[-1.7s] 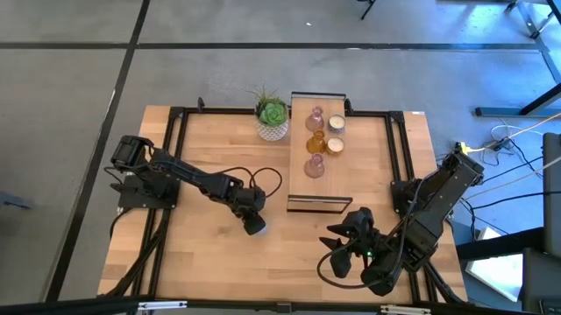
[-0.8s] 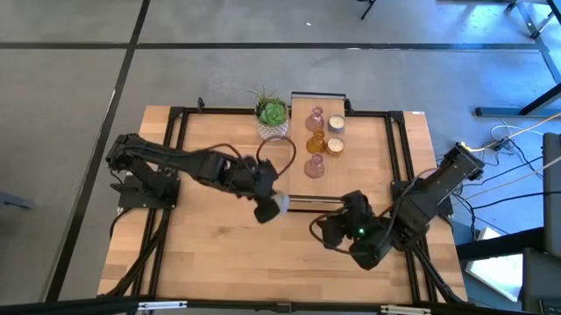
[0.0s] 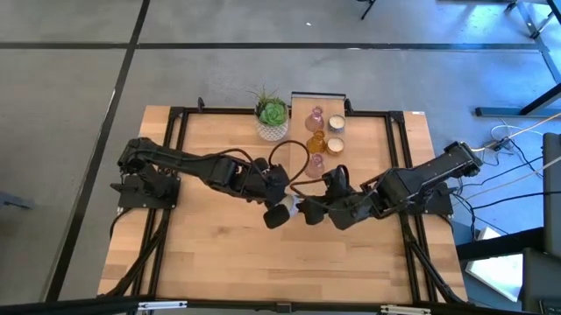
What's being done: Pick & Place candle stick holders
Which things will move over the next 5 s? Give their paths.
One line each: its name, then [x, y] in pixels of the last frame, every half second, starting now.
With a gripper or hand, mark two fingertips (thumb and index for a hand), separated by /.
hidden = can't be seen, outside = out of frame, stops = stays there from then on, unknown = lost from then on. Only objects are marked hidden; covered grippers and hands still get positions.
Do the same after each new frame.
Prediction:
light blue candle tin: [288, 205] [290, 204] [291, 203] hidden hidden [298, 213] [302, 228] [321, 223] [348, 199] [374, 175] [357, 172]
robot's left gripper: [285, 196]/[285, 196] [292, 192]/[292, 192] [298, 195]/[298, 195] [301, 196]/[301, 196] [301, 195]/[301, 195] [303, 196]/[303, 197] [288, 170]/[291, 182] [258, 146]/[265, 158] [270, 135]/[277, 143] [270, 103]/[279, 108] [274, 100]/[282, 104]
robot's right gripper: [297, 207]/[313, 201] [291, 205]/[306, 200] [289, 206]/[305, 200] [288, 207]/[303, 201] [292, 207]/[301, 203] [294, 207]/[300, 204] [292, 220]/[298, 215] [315, 251]/[318, 243] [335, 227]/[338, 221] [365, 175]/[368, 172] [349, 173]/[352, 173]

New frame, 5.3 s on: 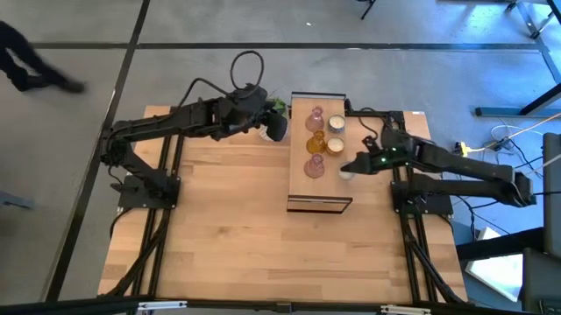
passerby's hand: outside [76, 16]/[74, 21] [136, 18]/[133, 23] [196, 19]/[193, 25] [248, 22]/[245, 27] [308, 33]/[304, 38] [381, 42]/[376, 47] [441, 60]/[436, 65] [491, 87]/[484, 92] [521, 103]/[513, 108] outside
robot's right gripper: [341, 169]/[344, 169] [335, 167]/[339, 168] [337, 165]/[342, 168] [342, 159]/[349, 160] [345, 162]/[354, 162] [354, 161]/[362, 161] [363, 163]/[367, 163] [360, 165]/[362, 165] [357, 166]/[359, 166] [351, 168]/[353, 167] [347, 170]/[349, 169]

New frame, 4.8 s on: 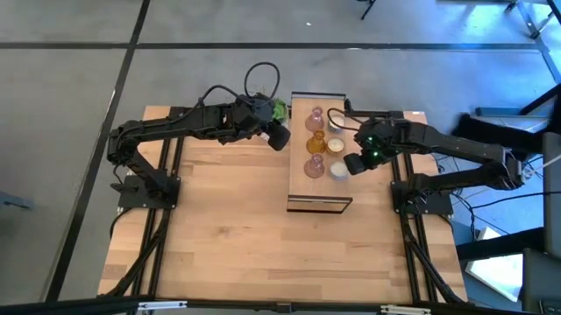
robot's right gripper: [348, 170]/[350, 169] [347, 170]/[349, 169] [352, 159]/[354, 158] [358, 131]/[360, 130] [349, 127]/[352, 126] [348, 118]/[350, 118] [341, 124]/[343, 124] [349, 111]/[351, 111] [359, 140]/[361, 139] [360, 161]/[361, 160] [355, 167]/[357, 166]

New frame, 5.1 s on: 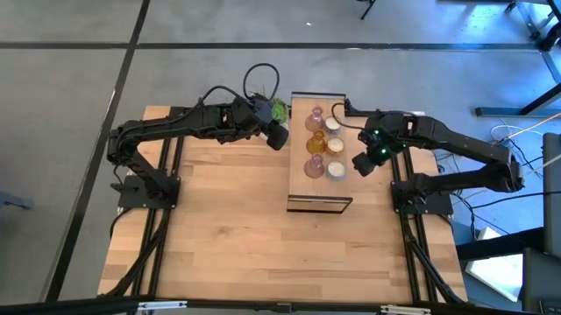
robot's left gripper: [272, 115]/[280, 120] [272, 115]/[280, 121] [272, 115]/[280, 121] [272, 115]/[280, 122] [272, 115]/[280, 122] [272, 116]/[280, 122] [272, 117]/[280, 124] [276, 126]/[283, 133] [276, 135]/[282, 143] [275, 132]/[282, 139] [280, 120]/[287, 124]
robot's right gripper: [354, 168]/[356, 167] [348, 172]/[350, 171] [345, 171]/[347, 170] [347, 170]/[349, 168] [346, 170]/[347, 168] [344, 169]/[346, 168] [349, 162]/[350, 161] [372, 170]/[372, 169] [346, 199]/[346, 196] [344, 226]/[342, 222] [367, 200]/[365, 197]

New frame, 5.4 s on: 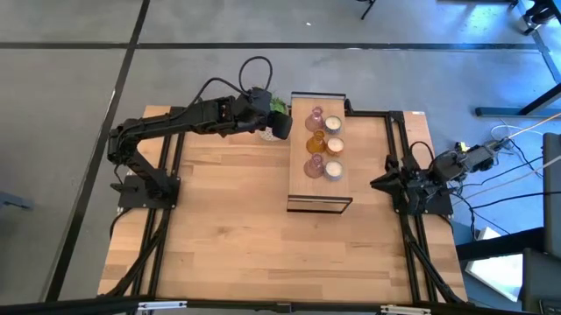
robot's right gripper: [372, 186]/[371, 183] [363, 182]/[362, 179] [357, 165]/[357, 163] [356, 165]/[357, 163] [355, 167]/[356, 164] [353, 170]/[355, 168] [353, 171]/[355, 169] [351, 178]/[352, 176] [350, 179]/[350, 177] [350, 184]/[350, 183] [353, 178]/[353, 178]

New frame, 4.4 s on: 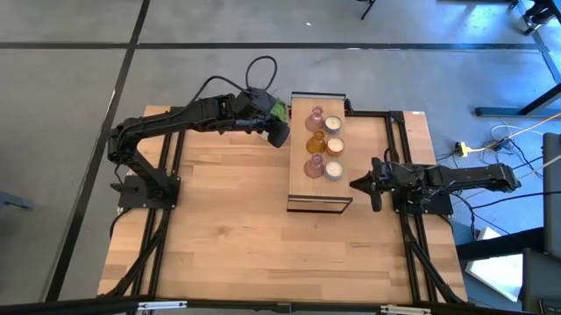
robot's left gripper: [280, 119]/[287, 124] [280, 119]/[287, 124] [280, 119]/[287, 124] [297, 130]/[298, 131] [296, 158]/[296, 158] [280, 167]/[280, 167] [247, 167]/[247, 167] [228, 162]/[228, 162] [227, 165]/[227, 165] [227, 169]/[227, 169] [229, 181]/[229, 181]
robot's right gripper: [350, 185]/[350, 183] [353, 177]/[353, 177] stops

